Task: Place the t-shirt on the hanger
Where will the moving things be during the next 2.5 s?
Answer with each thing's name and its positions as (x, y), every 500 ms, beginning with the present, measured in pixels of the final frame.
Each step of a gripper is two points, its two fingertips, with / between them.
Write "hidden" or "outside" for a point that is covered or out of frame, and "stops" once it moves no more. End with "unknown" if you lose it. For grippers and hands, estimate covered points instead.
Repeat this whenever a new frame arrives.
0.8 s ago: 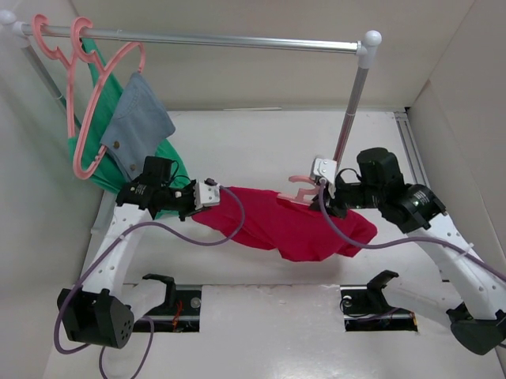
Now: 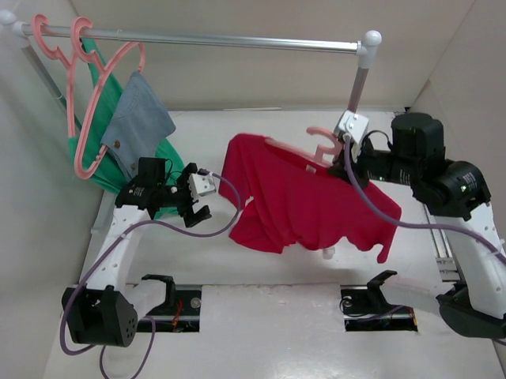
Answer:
red t-shirt: (307, 197) (306, 148) (303, 121) (305, 126) (313, 141) (311, 137)
pink hanger: (318, 159) (331, 101) (328, 71) (322, 74) (325, 80) (325, 78)
robot's left gripper: (203, 186)/(211, 216) (203, 181)/(216, 210) (203, 182)/(217, 210) (203, 187)/(217, 215) (198, 197)/(216, 222) (196, 194)/(218, 215)
robot's right gripper: (327, 169)/(327, 168) (346, 106)/(347, 105) (329, 81)/(330, 80) (308, 108)/(340, 89) (371, 144)/(411, 119) (375, 201)/(409, 204)

